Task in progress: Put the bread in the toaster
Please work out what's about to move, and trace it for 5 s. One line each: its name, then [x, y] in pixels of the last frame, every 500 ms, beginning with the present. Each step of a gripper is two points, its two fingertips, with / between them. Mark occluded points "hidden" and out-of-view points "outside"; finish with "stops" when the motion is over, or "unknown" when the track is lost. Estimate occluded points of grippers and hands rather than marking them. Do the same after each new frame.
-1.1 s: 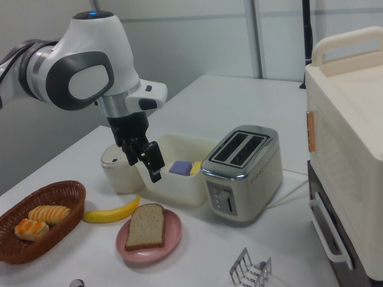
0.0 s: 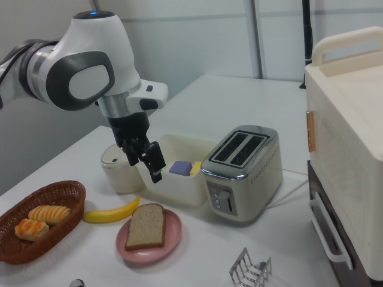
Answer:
gripper: [158, 180]/[137, 165] [158, 181]/[137, 165] [162, 180]/[140, 165] [170, 182]/[148, 167] [170, 182]/[148, 167] [175, 186]/[152, 171] [203, 204]/[173, 191] [221, 229]/[191, 216] [254, 253]/[224, 241] [254, 257]/[238, 251] [241, 194]/[237, 192]

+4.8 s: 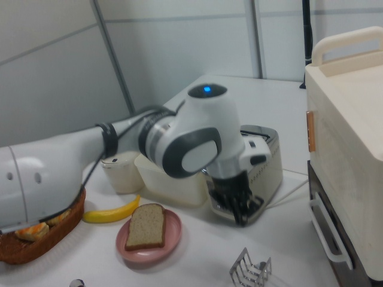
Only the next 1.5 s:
gripper: [245, 225]/[241, 223] [241, 145]/[236, 144] [246, 147]/[232, 142] [233, 147]/[210, 137]

